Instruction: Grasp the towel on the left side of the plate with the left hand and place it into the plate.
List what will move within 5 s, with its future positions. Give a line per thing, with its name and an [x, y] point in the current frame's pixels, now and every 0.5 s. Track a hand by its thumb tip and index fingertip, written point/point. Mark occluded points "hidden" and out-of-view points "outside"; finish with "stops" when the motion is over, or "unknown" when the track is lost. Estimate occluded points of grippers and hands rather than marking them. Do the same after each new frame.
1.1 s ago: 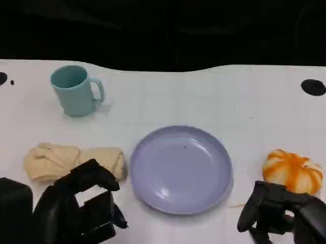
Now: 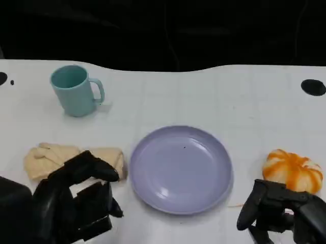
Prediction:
rolled beige towel: [75, 163] [75, 163] [75, 163] [75, 163] [75, 162] [77, 155] [99, 127] [150, 130] [171, 147] [176, 155] [177, 156]
left black robot hand: [121, 215]/[117, 178] [123, 201]/[120, 147] [110, 195]/[119, 135] [101, 187]/[111, 137] [95, 179]/[103, 142] [92, 166]/[98, 137] [112, 144]/[117, 103] [160, 149]/[171, 108] [177, 164]/[193, 126] [175, 167]/[203, 123] [175, 170]/[192, 114]
right black robot hand: [265, 243]/[241, 228] [263, 243]/[239, 228] [264, 243]/[240, 227] [263, 243]/[239, 229] [262, 243]/[239, 231] [262, 243]/[238, 232] stops

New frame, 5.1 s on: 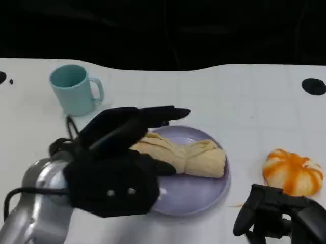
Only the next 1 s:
left black robot hand: [175, 171]/[188, 112] [135, 185]/[143, 153] [128, 226]/[115, 187]

